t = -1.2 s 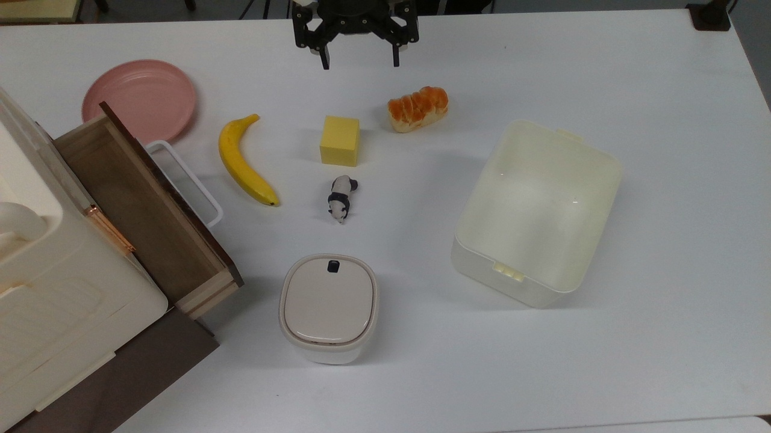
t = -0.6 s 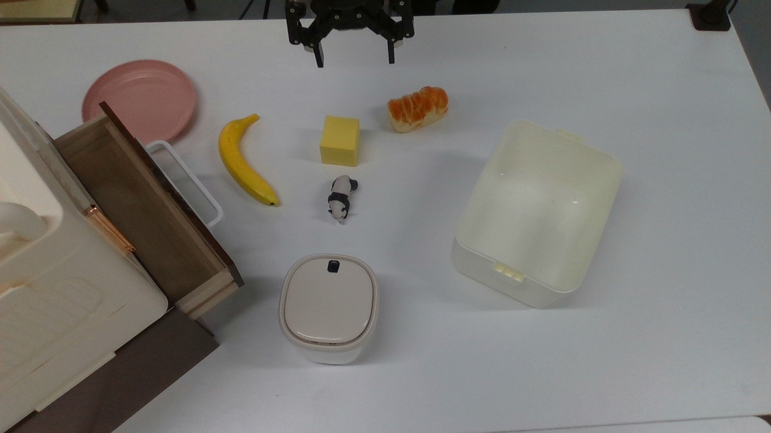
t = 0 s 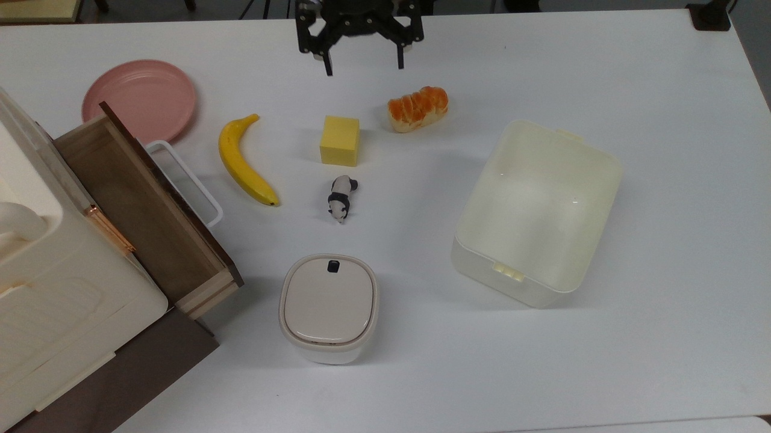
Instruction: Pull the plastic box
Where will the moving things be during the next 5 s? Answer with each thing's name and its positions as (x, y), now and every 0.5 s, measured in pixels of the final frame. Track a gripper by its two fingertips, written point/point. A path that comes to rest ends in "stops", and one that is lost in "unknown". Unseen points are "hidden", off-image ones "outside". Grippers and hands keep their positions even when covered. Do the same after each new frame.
translucent white plastic box: (537, 214) (537, 214) (537, 214) (537, 214) (534, 212) (531, 211) (507, 201) (488, 191) stops
gripper: (335, 72)/(399, 66) (385, 120)/(437, 93) (474, 170)/(507, 133) (495, 180)/(511, 139) (494, 187)/(509, 146) (483, 187)/(497, 146) (457, 170)/(473, 129) (419, 153)/(438, 113) (402, 140)/(423, 100) (339, 77)/(372, 41) (317, 39)/(377, 34)

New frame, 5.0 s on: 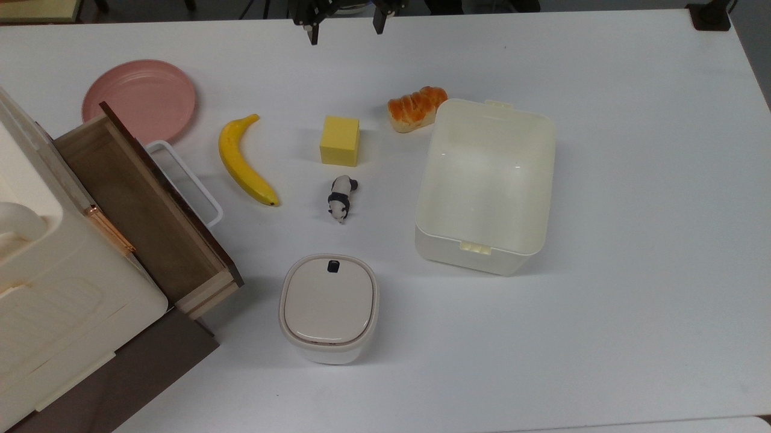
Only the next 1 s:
gripper: (316, 40)/(375, 32) (325, 32)/(388, 34) (326, 40)/(389, 41)

